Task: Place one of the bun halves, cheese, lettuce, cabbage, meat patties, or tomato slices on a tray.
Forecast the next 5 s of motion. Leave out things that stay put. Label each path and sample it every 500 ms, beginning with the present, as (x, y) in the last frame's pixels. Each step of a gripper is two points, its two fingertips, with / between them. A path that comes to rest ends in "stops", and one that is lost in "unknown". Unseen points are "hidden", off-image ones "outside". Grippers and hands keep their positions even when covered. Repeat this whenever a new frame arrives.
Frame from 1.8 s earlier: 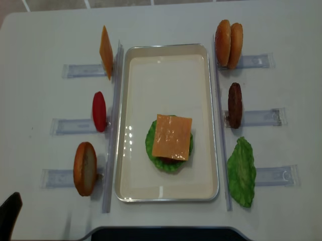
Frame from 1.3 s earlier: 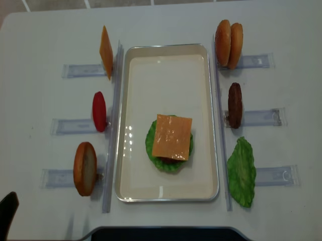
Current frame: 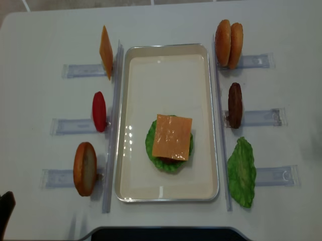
right gripper: outside outside (300, 7)/(321, 3) outside outside outside outside outside (210, 29)/(233, 25) (210, 29)/(233, 25) (210, 38)/(232, 34)

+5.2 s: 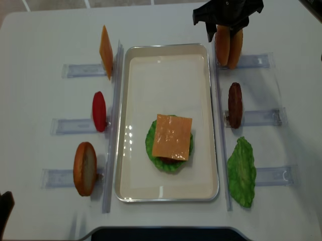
sesame top bun half: (222, 42) (220, 41) (220, 40) (221, 38) (220, 28) (216, 26) (213, 41) (195, 72) (173, 99) (166, 119) (161, 127)
right gripper: (210, 42)/(232, 38) (210, 42)/(228, 38) (214, 42)/(227, 38) (215, 39)/(228, 35) (213, 27)/(228, 23) (210, 22)/(226, 19) (207, 36)/(225, 35) (191, 65)/(210, 67) (170, 93)/(187, 97) (161, 112)/(178, 116) (157, 121)/(174, 124)

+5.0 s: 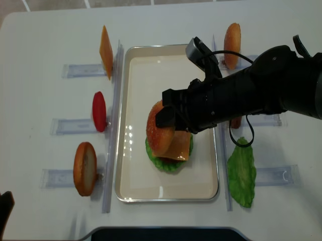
sesame top bun half: (161, 128) (163, 129) (164, 131) (164, 131) (165, 132) (167, 134) (170, 135) stops
right gripper: (156, 122)/(174, 125) (158, 123)/(174, 126) (159, 124)/(176, 127) (159, 125)/(176, 128) (159, 125)/(178, 129) (158, 125)/(178, 130) (158, 125)/(177, 130) (157, 124)/(175, 130) (160, 125)/(177, 130) (165, 126)/(180, 131) (167, 117)/(182, 123)

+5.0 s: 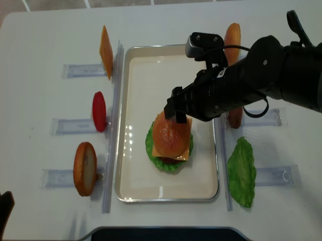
right gripper: (167, 116)/(182, 122) (190, 99)/(203, 99) (229, 80)/(254, 78) (279, 70)/(312, 67) (304, 70)/(321, 67) (318, 89)/(321, 88) outside outside outside outside outside

